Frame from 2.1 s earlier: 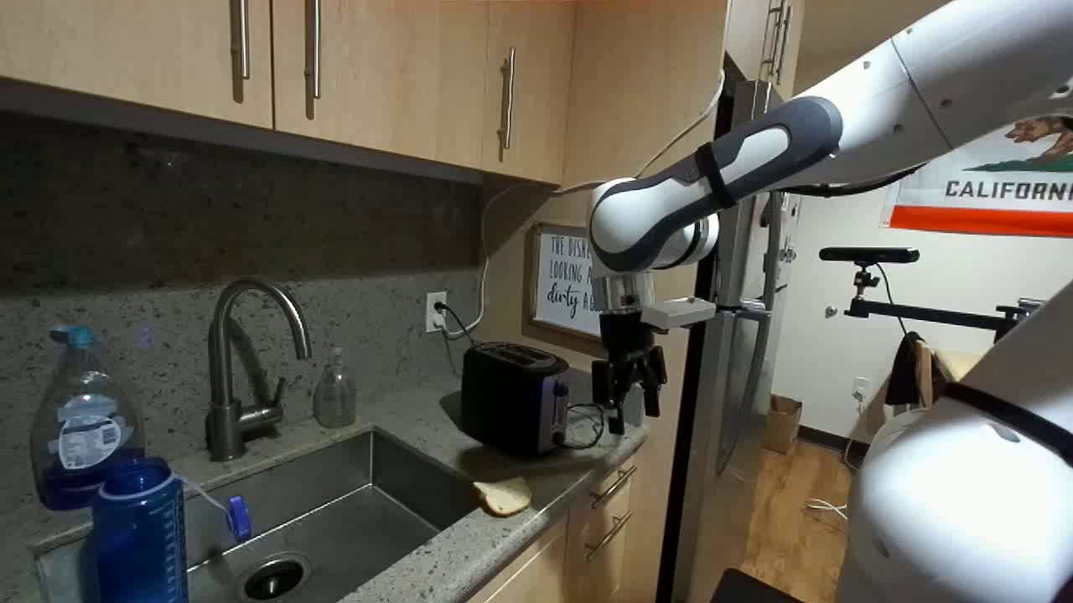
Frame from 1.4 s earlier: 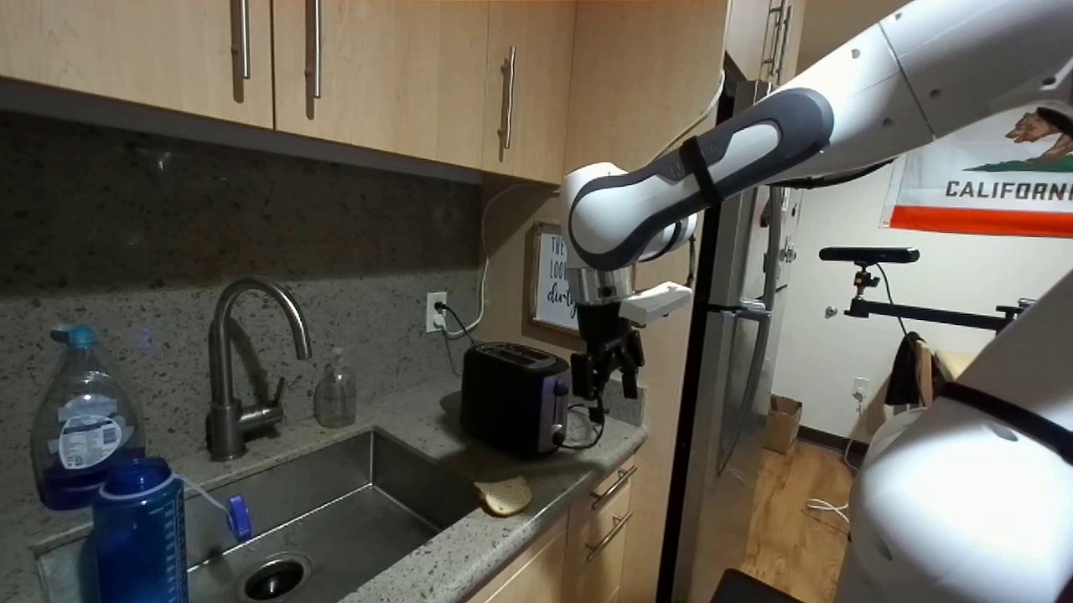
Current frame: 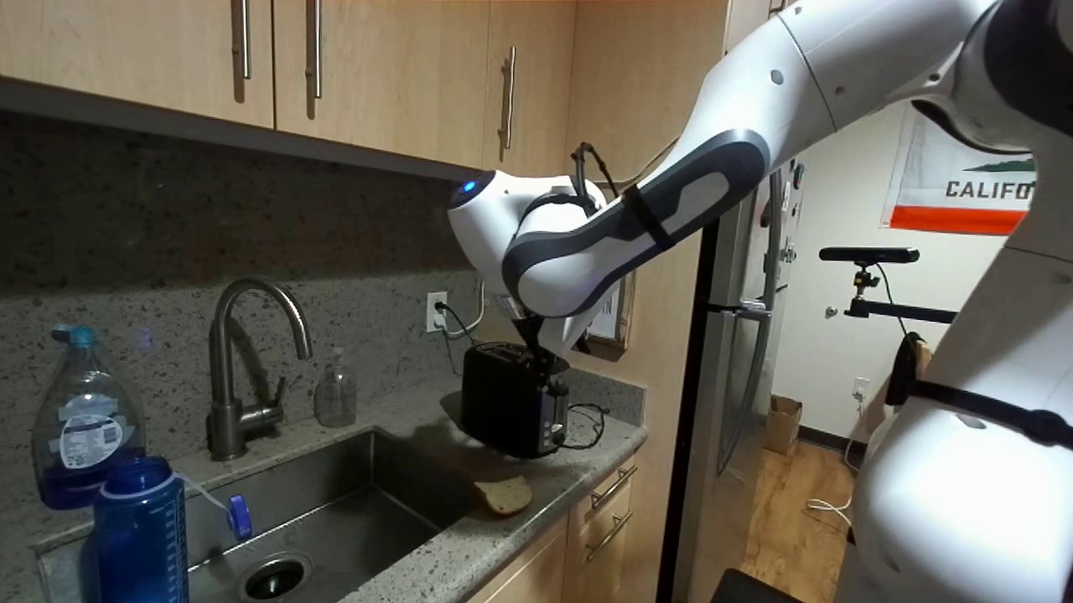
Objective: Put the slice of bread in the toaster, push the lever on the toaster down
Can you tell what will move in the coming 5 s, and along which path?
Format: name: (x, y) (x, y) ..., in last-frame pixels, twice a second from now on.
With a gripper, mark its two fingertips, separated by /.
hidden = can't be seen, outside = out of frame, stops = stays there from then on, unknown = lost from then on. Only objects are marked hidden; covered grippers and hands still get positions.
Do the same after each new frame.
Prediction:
gripper: (583, 354)/(554, 393) (550, 346)/(526, 392) (557, 355)/(531, 401) (546, 382)/(515, 431) (511, 415)/(482, 466) (510, 421)/(483, 473) (503, 444)/(478, 495) (490, 451)/(465, 499) (491, 456)/(468, 503) (500, 457)/(478, 500) (498, 469)/(490, 486)

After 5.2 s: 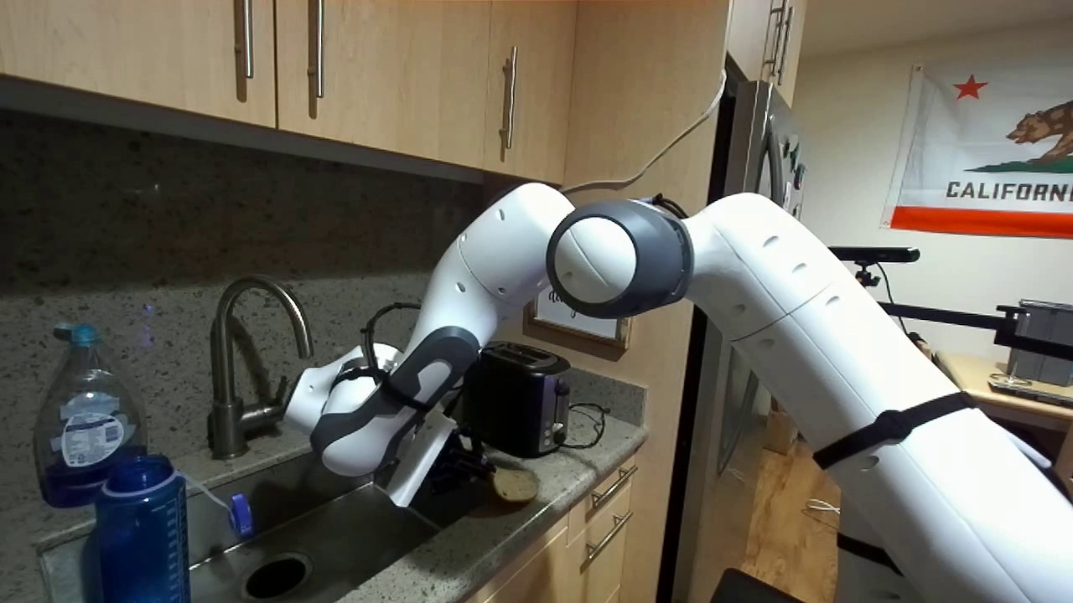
slice of bread: (508, 486) (490, 463) (471, 441) (467, 415) (468, 395) (462, 391) (468, 383) (488, 359) (505, 338) (509, 328) (512, 326)
gripper: (493, 471)/(489, 477) (485, 460)/(482, 466) (455, 425)/(450, 430) (451, 398)/(447, 402) (452, 377)/(448, 382) (447, 371)/(443, 376) (447, 370)/(443, 374) (491, 341)/(486, 344) (498, 313)/(494, 315) (497, 307)/(493, 309) (509, 302)/(505, 304)

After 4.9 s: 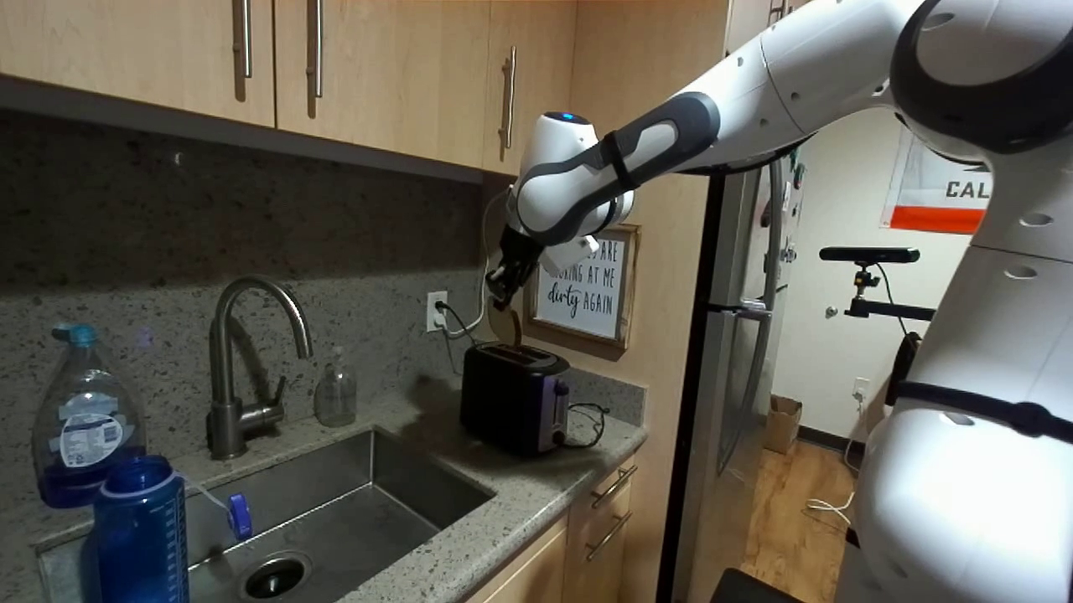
slice of bread: (513, 327) (510, 325) (514, 328) (519, 331) (513, 342) (510, 342) (510, 345) (508, 345) (507, 344) (506, 350) (506, 358)
gripper: (503, 305)/(499, 307) (512, 306)/(509, 307) (514, 313)/(511, 315) (524, 315)/(521, 316) (517, 328)/(513, 329) (514, 328)/(511, 329) (517, 328)/(513, 330) (515, 329)/(512, 330) (513, 328)/(510, 330) (514, 329)/(509, 331) (524, 325)/(504, 333)

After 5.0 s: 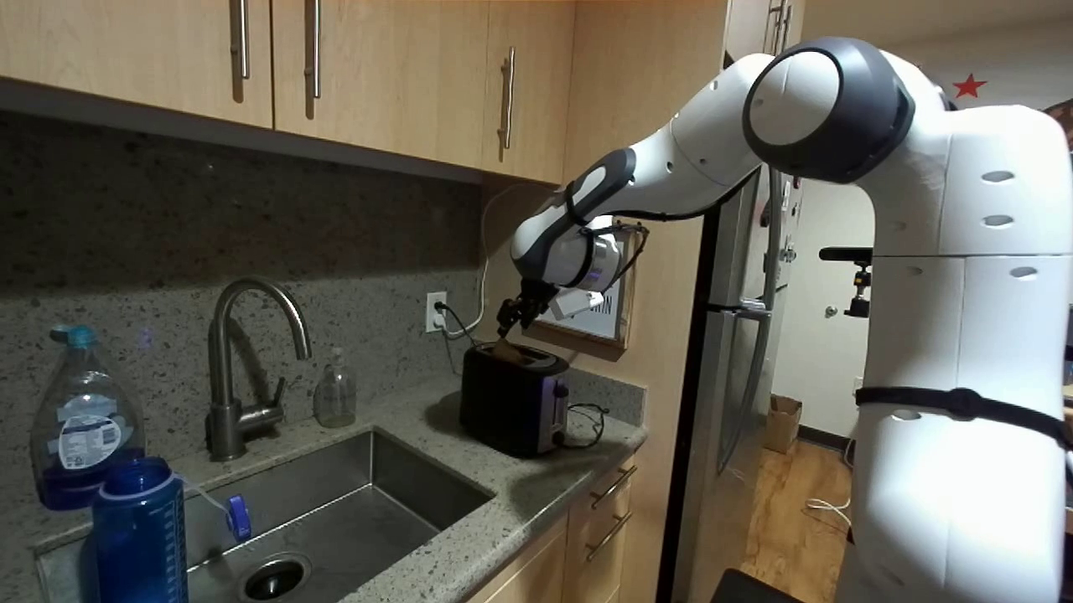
gripper: (524, 325)/(504, 333) (540, 299)/(513, 310) (556, 313)/(528, 325) (577, 333)/(547, 347) (586, 354)/(565, 362) (584, 373)/(582, 373) (582, 382)/(582, 382) (578, 386)/(578, 386) (575, 378)/(574, 378) (567, 378)/(567, 378) (565, 380)/(565, 380)

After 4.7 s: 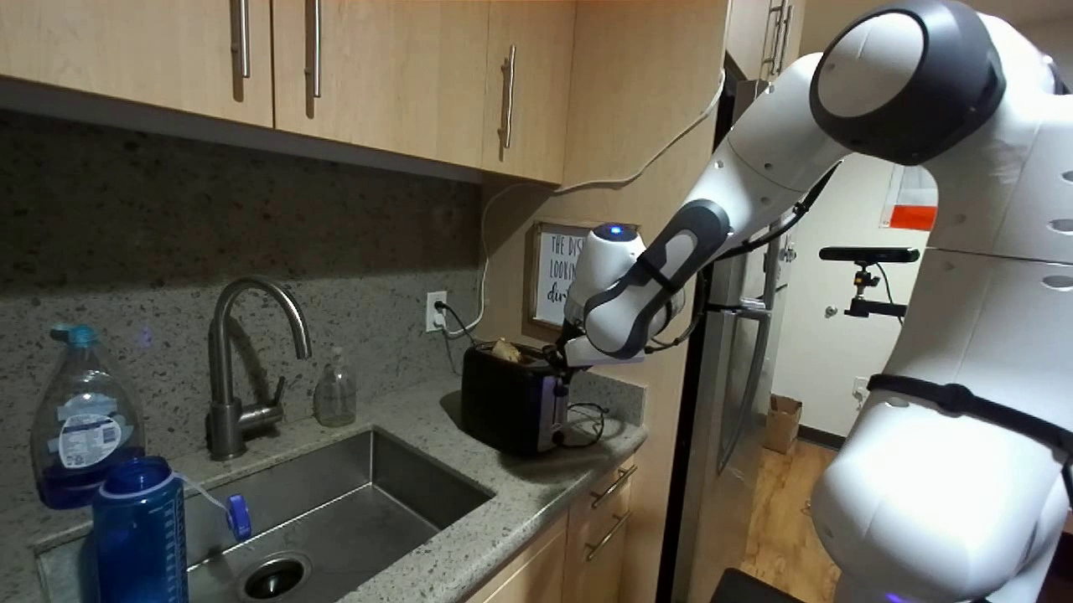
toaster lever: (560, 389) (560, 389) (560, 390) (560, 392) (559, 405) (558, 415) hidden hidden hidden (560, 389) (560, 389)
gripper: (566, 379)/(565, 379) (565, 380)/(565, 380) (562, 387)/(562, 387) (563, 389)/(562, 389) (559, 399)/(559, 399) (552, 430)/(552, 430) (555, 444)/(554, 444) (560, 409)/(560, 409) (572, 387)/(572, 387) (576, 374)/(576, 374) (574, 371)/(574, 371)

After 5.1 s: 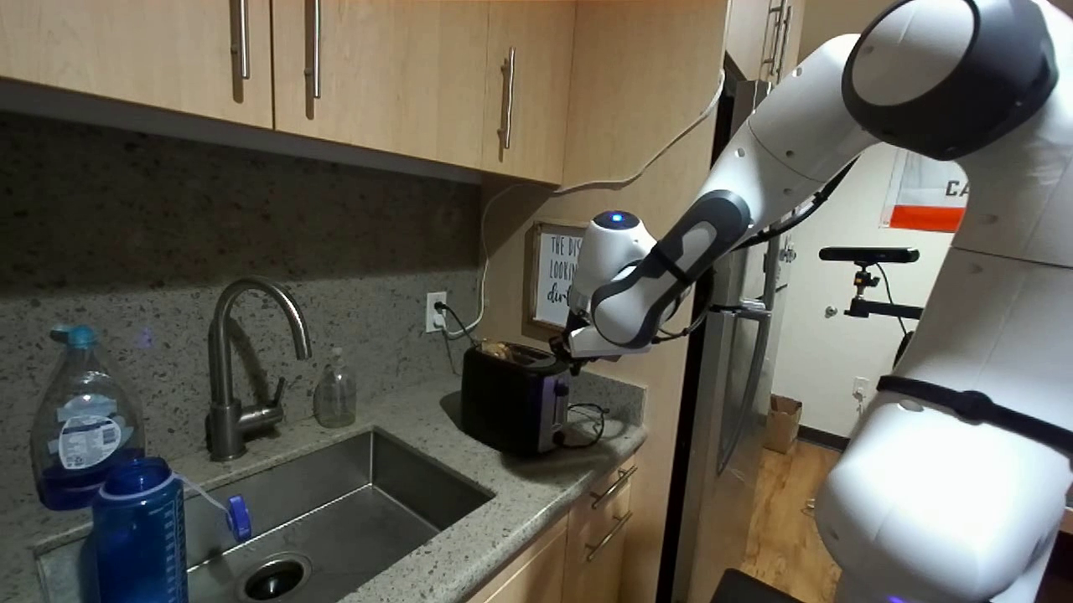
gripper: (574, 371)/(573, 371) (569, 374)/(568, 374) (563, 383)/(563, 383) (561, 389)/(561, 389) (561, 389)/(561, 389) (559, 390)/(558, 390) (561, 398)/(561, 398) (565, 419)/(565, 419) (566, 418)/(565, 418) (573, 389)/(573, 389) (568, 375)/(568, 375)

